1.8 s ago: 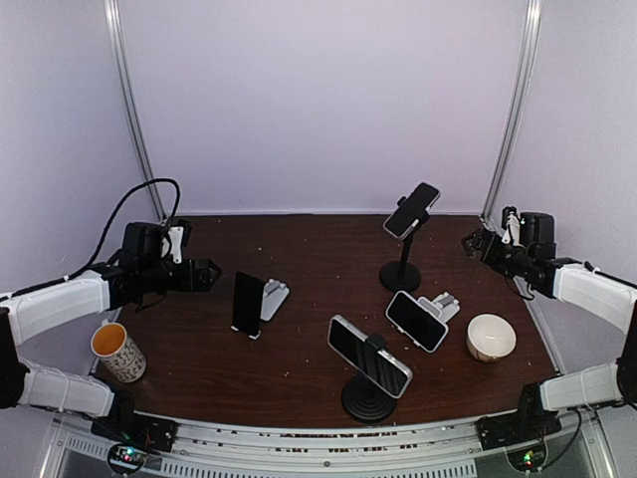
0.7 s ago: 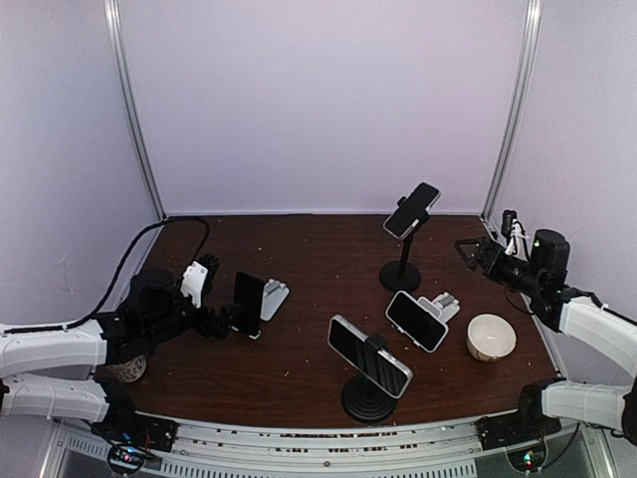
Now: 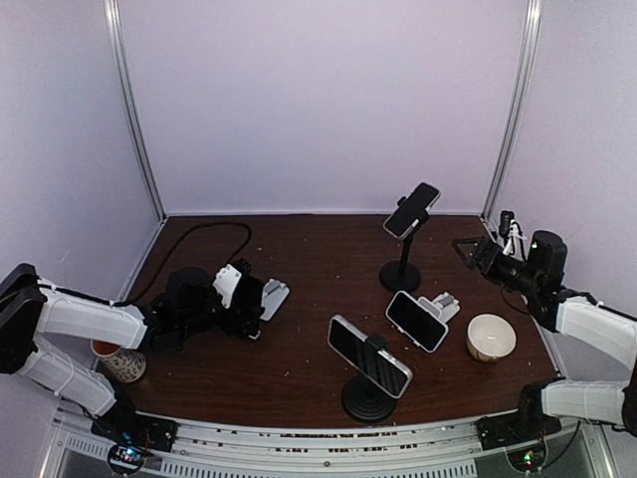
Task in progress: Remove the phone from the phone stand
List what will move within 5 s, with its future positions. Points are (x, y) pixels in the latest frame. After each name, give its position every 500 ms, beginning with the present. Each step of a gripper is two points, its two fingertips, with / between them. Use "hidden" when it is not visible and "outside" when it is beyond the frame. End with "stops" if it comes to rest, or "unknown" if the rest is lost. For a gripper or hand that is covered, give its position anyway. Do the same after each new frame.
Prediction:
black phone: (248, 304) (248, 304) (247, 303) (240, 298) (217, 273) (184, 255) (168, 275) (170, 293) (170, 299) stops
robot's left gripper: (233, 287)/(263, 309) (233, 283)/(263, 305) (236, 284)/(262, 302) (229, 281)/(255, 298) (214, 255)/(242, 269) (170, 240)/(198, 247) (154, 268)/(180, 272) (159, 286)/(183, 291) (159, 292)/(183, 297) (157, 294)/(186, 300) (156, 256)/(187, 261)

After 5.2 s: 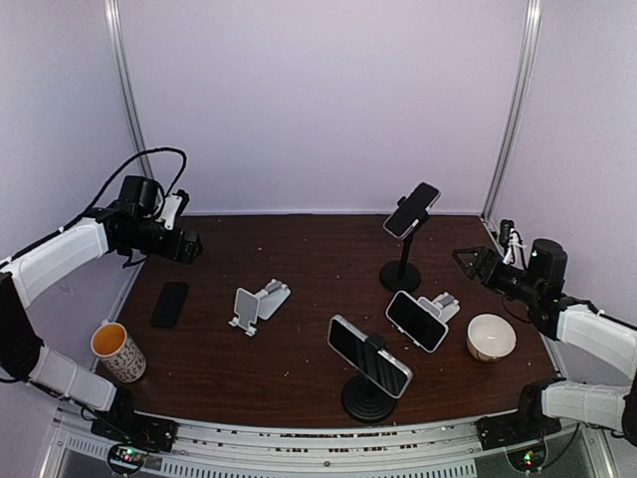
white folding phone stand: (259, 304) (259, 304) (259, 304) (259, 304) (250, 287) (229, 264) (201, 248) (189, 246) stops
robot's left gripper: (170, 242)/(201, 250) (211, 267)/(241, 282) (234, 284)/(263, 300) (241, 295)/(262, 307) (234, 285)/(255, 297) (201, 244)/(222, 249) (177, 237)/(197, 239) (178, 241)/(197, 243) (178, 242)/(196, 244) (175, 246)/(199, 249) (172, 249)/(199, 252)

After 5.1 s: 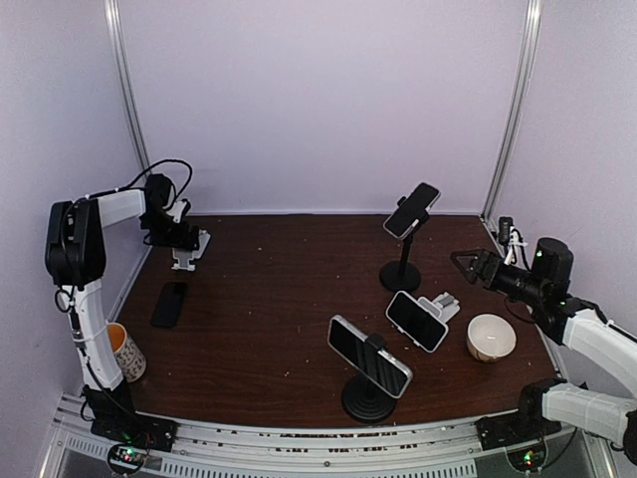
phone in clear case: (369, 356) (369, 356) (369, 356) (369, 356) (369, 356) (369, 357) (366, 358) (321, 320) (288, 282) (293, 271) (301, 271)
black round-base phone stand: (369, 381) (369, 381) (369, 381) (369, 381) (369, 381) (369, 381) (367, 381) (330, 347) (302, 308) (302, 299) (305, 300)
robot's left gripper: (171, 245)/(199, 248) (190, 201)/(218, 216) (246, 218)/(249, 264) (329, 268)/(307, 316) (376, 301)/(351, 346) (383, 341)/(358, 375) (376, 351)/(368, 363) (326, 308)/(321, 318) (292, 268)/(291, 277) (296, 258)/(296, 266) (309, 258)/(310, 266)
robot's right gripper: (451, 255)/(468, 262) (455, 255)/(471, 261) (452, 266)/(467, 269) (450, 271)/(465, 274) (449, 276)/(463, 279) (449, 276)/(463, 279) (449, 275)/(464, 279) (449, 275)/(463, 279) (440, 279)/(455, 282) (402, 284)/(411, 286) (357, 293)/(364, 295)

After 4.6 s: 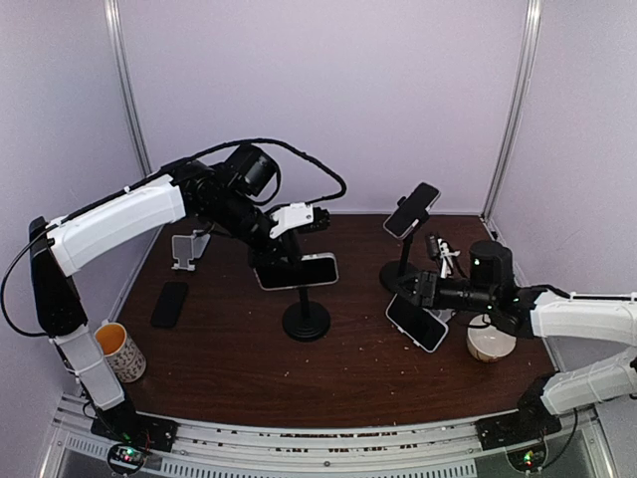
robot's left gripper: (299, 259)/(300, 267) (310, 259)/(311, 266) (309, 259)/(310, 267) (313, 262)/(315, 270) (299, 265)/(301, 273) (300, 265)/(301, 272) (294, 294)/(298, 304) (275, 279)/(285, 302) (254, 252)/(270, 282) (285, 241)/(293, 261) (302, 248)/(307, 261)
robot's right gripper: (390, 285)/(397, 287) (355, 290)/(362, 293) (352, 282)/(362, 285) (349, 279)/(362, 283) (339, 273)/(352, 269) (322, 268)/(328, 264) (319, 269)/(322, 268) stops

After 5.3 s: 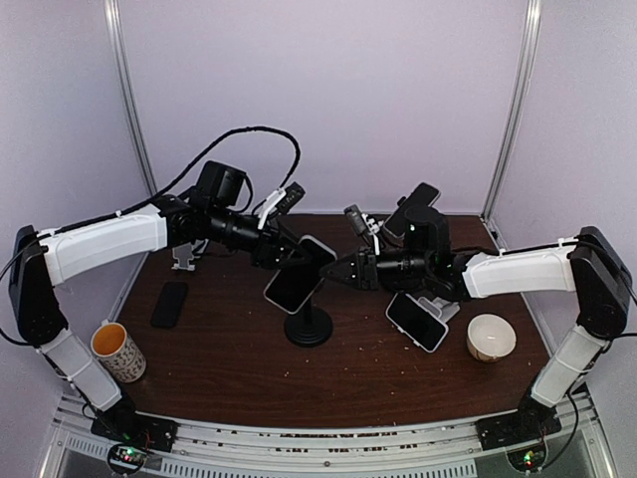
robot's left gripper: (307, 251)/(311, 260) (313, 257)/(313, 259) (310, 255)/(311, 257) (302, 256)/(303, 258) (302, 254)/(302, 256) (295, 263)/(300, 272) (271, 260)/(277, 285) (265, 268)/(273, 288) (274, 272)/(278, 288) (283, 273)/(284, 278) (281, 275)/(281, 280)
robot's right gripper: (321, 273)/(322, 271) (329, 281)/(334, 278) (334, 290)/(340, 289) (336, 294)/(346, 292) (340, 279)/(353, 273) (336, 271)/(348, 261) (321, 256)/(329, 245) (302, 258)/(309, 249) (297, 263)/(299, 259) (297, 265)/(298, 262) (297, 266)/(297, 264)

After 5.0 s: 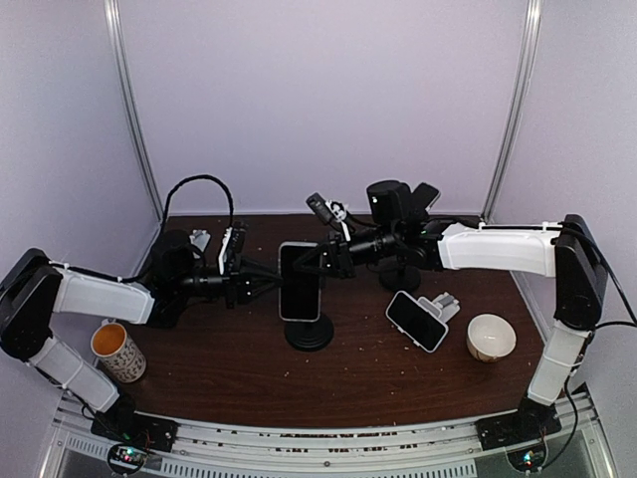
phone in clear case: (300, 282) (299, 285) (298, 285) (298, 287) (288, 297) (287, 301) (315, 289) (330, 286) (333, 289) stops
black round-base phone stand: (307, 311) (306, 311) (306, 311) (306, 312) (300, 306) (295, 298) (283, 283) (258, 247) (244, 224) stops
robot's left gripper: (281, 275)/(281, 280) (277, 278)/(276, 282) (273, 275)/(273, 279) (273, 275)/(273, 279) (276, 271)/(277, 275) (277, 264)/(279, 268) (268, 249)/(271, 251) (244, 206)/(248, 207) (228, 189)/(233, 189) (228, 194)/(233, 193) (218, 194)/(239, 192)
robot's right gripper: (297, 266)/(297, 264) (297, 272)/(298, 270) (299, 272)/(299, 269) (296, 276)/(296, 273) (281, 281)/(281, 278) (277, 293)/(277, 290) (319, 261)/(319, 259) (328, 271)/(329, 269) stops

